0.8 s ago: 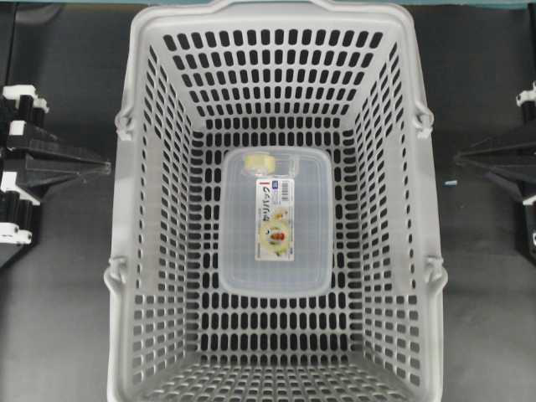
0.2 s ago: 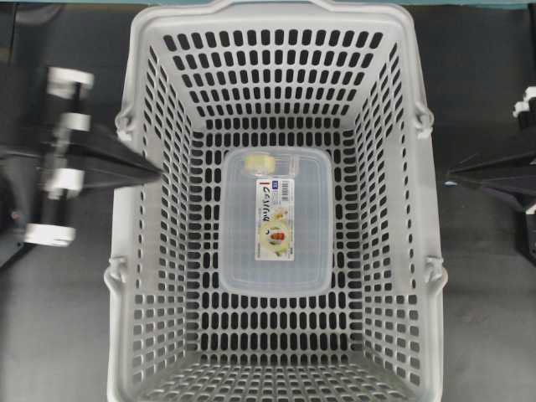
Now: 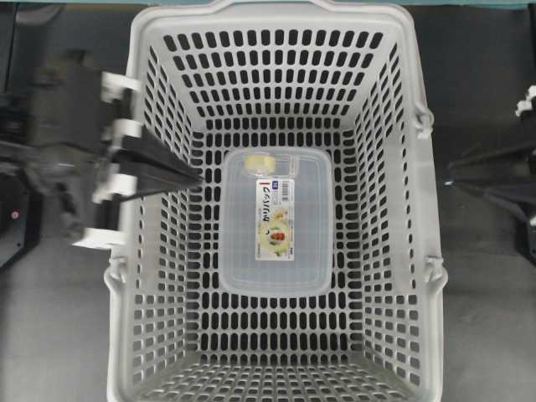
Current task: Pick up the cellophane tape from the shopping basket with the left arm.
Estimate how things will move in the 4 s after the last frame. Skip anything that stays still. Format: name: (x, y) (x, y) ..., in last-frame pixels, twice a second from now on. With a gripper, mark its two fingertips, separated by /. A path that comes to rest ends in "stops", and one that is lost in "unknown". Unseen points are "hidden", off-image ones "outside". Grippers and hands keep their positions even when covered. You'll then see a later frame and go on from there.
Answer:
yellowish cellophane tape roll: (275, 237) (275, 237) (275, 237) (275, 237) (275, 233) (276, 226) (279, 215) (281, 209) (283, 204)
robot's left gripper: (209, 180)/(208, 187) (257, 182)/(254, 222) (287, 202)/(279, 263) (285, 210)/(277, 267) (286, 221)/(281, 259) (292, 204)/(287, 241) (295, 187)/(290, 229) (295, 187)/(291, 229) (296, 182)/(292, 224)
robot's right gripper: (476, 183)/(471, 144) (486, 200)/(477, 122) (497, 198)/(486, 119) (498, 198)/(488, 119) (497, 199)/(486, 121) (502, 198)/(491, 119) (506, 197)/(495, 117) stops

